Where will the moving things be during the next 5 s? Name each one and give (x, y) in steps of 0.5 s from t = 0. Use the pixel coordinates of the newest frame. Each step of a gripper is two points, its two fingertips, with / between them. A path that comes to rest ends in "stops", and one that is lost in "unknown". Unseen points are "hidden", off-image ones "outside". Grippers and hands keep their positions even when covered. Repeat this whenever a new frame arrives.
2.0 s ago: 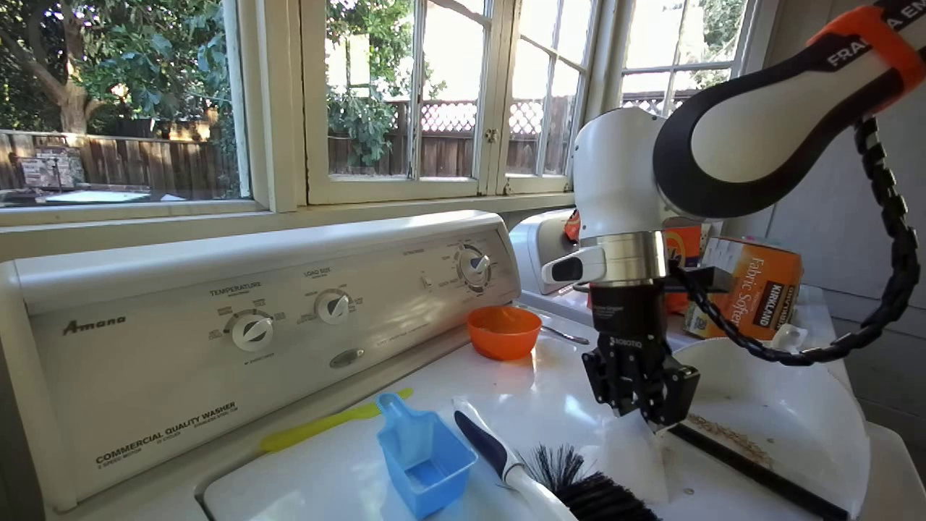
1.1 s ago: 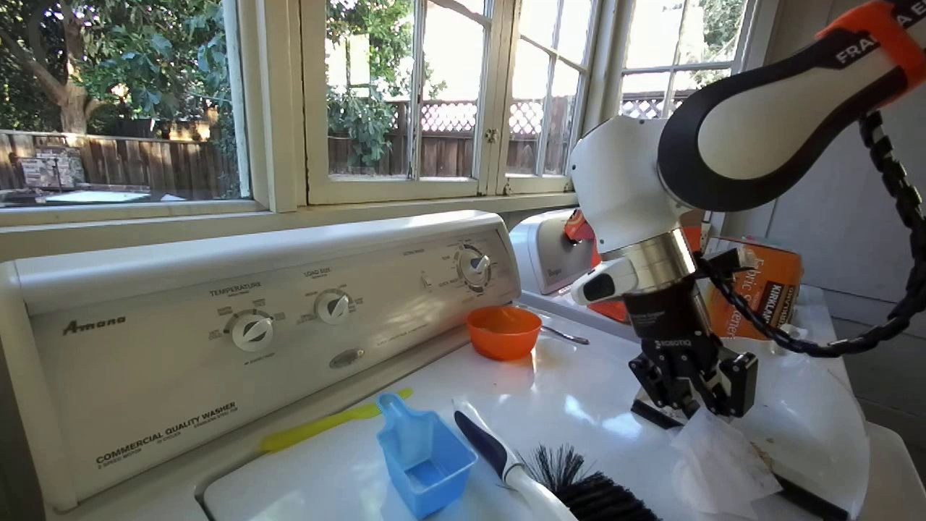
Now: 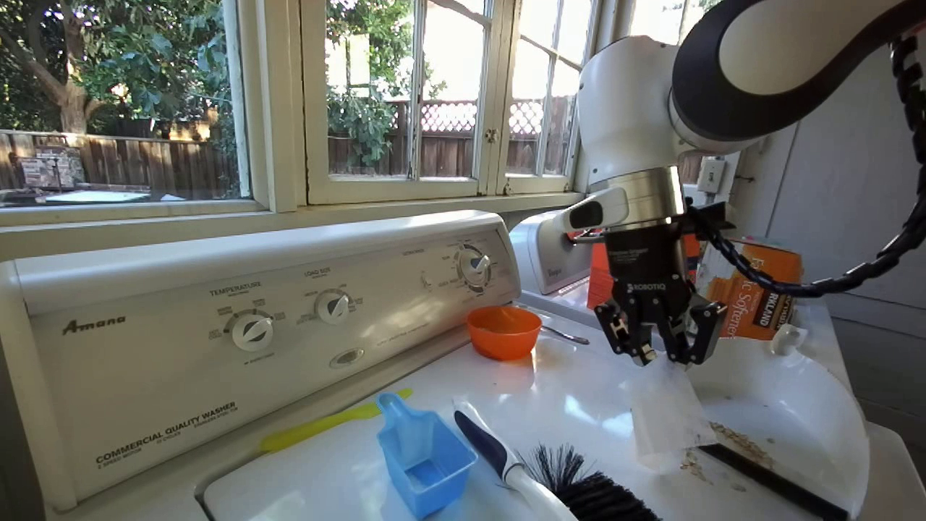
white dryer sheet: (668, 412) (661, 445) (657, 463) (662, 471) (672, 477) (690, 479) (714, 478) (749, 475) (726, 475) (703, 475) (686, 475)
gripper: (662, 388)/(671, 390) (653, 420)/(662, 422) (654, 442)/(664, 445) (659, 464)/(669, 466) (663, 470)/(672, 472) (678, 469)/(688, 471) (702, 467)/(712, 469) (729, 462)/(739, 463) (708, 431)/(719, 431) (685, 434)/(696, 435) (678, 465)/(688, 466)

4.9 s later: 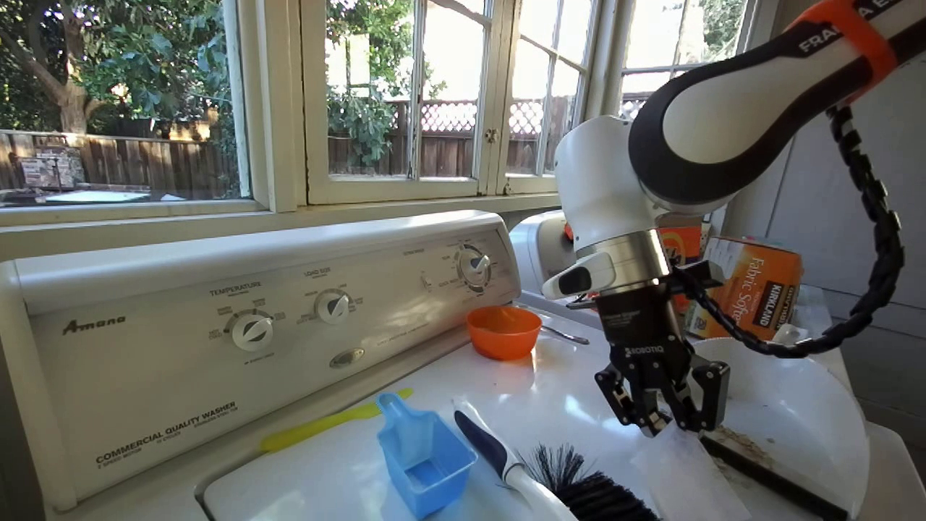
white dryer sheet: (683, 475) (704, 477) (725, 479) (737, 481) (731, 481) (729, 483) (744, 491) (750, 488) (751, 478) (752, 468) (749, 468)
gripper: (677, 462)/(687, 463) (698, 476)/(709, 477) (721, 466)/(731, 467) (720, 461)/(730, 462) (707, 458)/(717, 458) (718, 480)/(729, 480) (730, 496)/(741, 496) (743, 488)/(753, 487) (760, 468)/(770, 468) (746, 454)/(756, 454) (714, 430)/(723, 430)

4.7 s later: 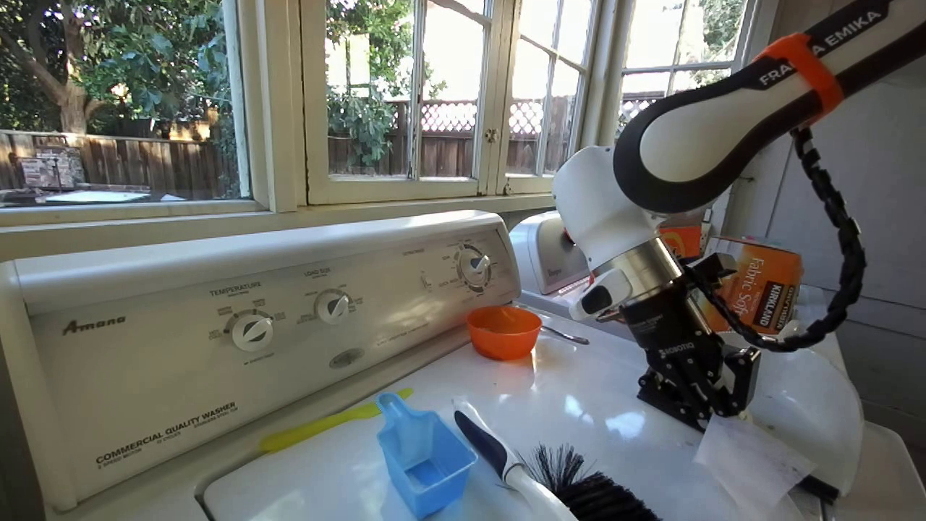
white dryer sheet: (752, 465) (747, 469) (743, 474) (746, 476) (760, 467) (743, 447) (731, 442) (738, 464) (725, 485) (759, 497) (828, 502)
gripper: (735, 448)/(745, 448) (707, 428)/(717, 428) (712, 462)/(722, 462) (730, 462)/(739, 462) (742, 448)/(751, 448) (729, 426)/(737, 426) (715, 427)/(725, 427) (720, 456)/(730, 456) (699, 492)/(710, 494) (755, 499)/(768, 501) (817, 511)/(831, 513)

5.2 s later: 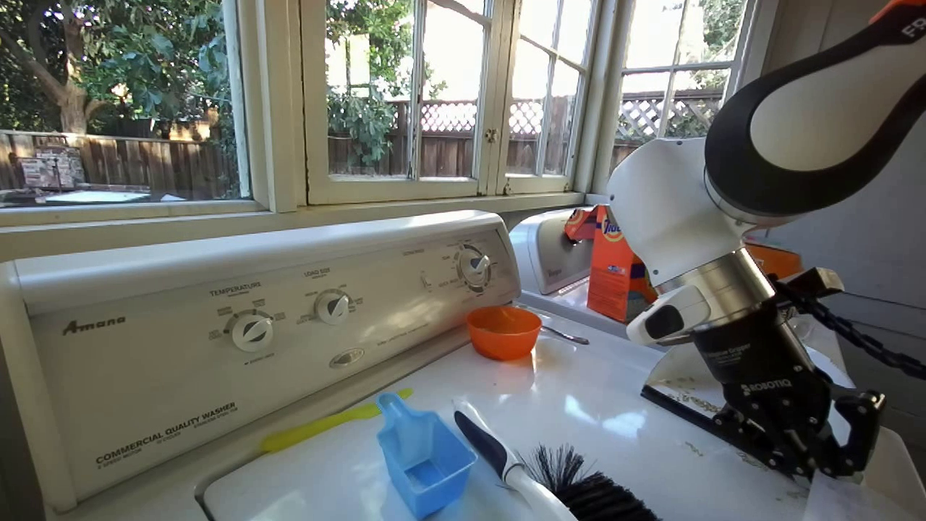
white dryer sheet: (857, 504) (864, 500) (850, 496) (815, 494) (793, 491) (775, 488) (749, 477) (728, 463) (704, 446) (680, 428) (657, 417)
gripper: (843, 514)/(858, 515) (871, 509)/(886, 510) (854, 493)/(867, 494) (815, 488)/(827, 491) (788, 479)/(799, 482) (771, 469)/(780, 473) (742, 451)/(749, 456) (724, 436)/(730, 441) (720, 424)/(726, 428) (711, 411)/(717, 416) (674, 394)/(679, 398)

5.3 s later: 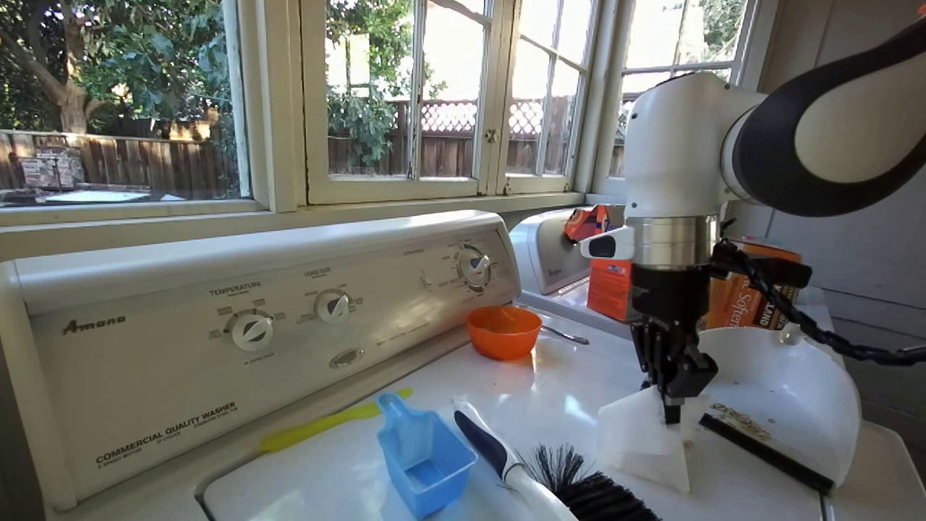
white dryer sheet: (647, 437) (652, 435) (671, 434) (705, 436) (722, 427) (702, 415) (684, 434) (691, 460) (702, 450) (704, 437) (689, 420)
gripper: (664, 416)/(669, 421) (662, 426)/(666, 431) (692, 424)/(697, 429) (720, 418)/(726, 423) (742, 408)/(748, 412) (721, 379)/(727, 383) (694, 418)/(700, 423) (701, 444)/(706, 449) (716, 433)/(721, 437) (721, 420)/(726, 424) (716, 398)/(720, 402)

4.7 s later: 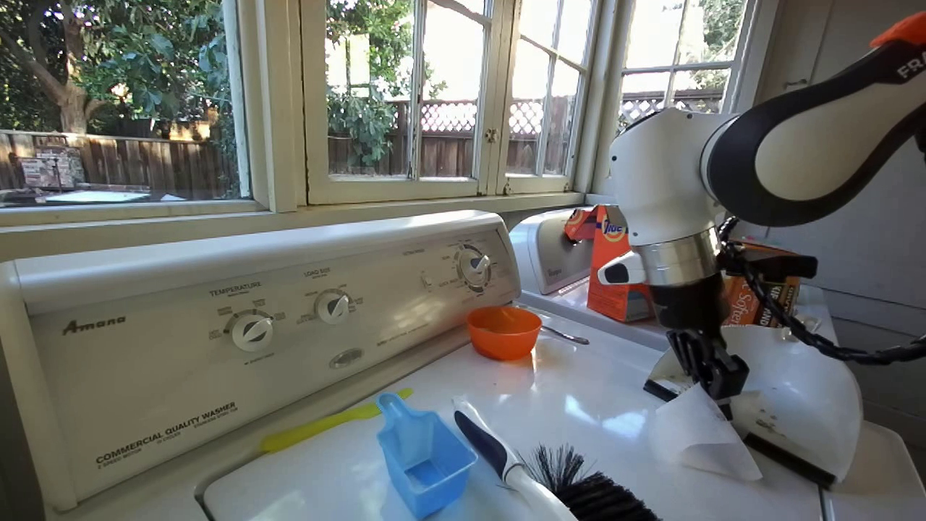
white dryer sheet: (703, 433) (682, 414) (661, 395) (633, 419) (637, 425) (670, 431) (694, 428) (688, 412) (666, 394) (662, 412) (664, 426)
gripper: (717, 414)/(722, 418) (710, 386)/(714, 390) (681, 377)/(685, 381) (649, 410)/(652, 414) (650, 415)/(653, 420) (684, 418)/(688, 423) (707, 409)/(711, 413) (703, 394)/(707, 398) (679, 373)/(682, 377) (668, 408)/(671, 413) (683, 412)/(687, 416)

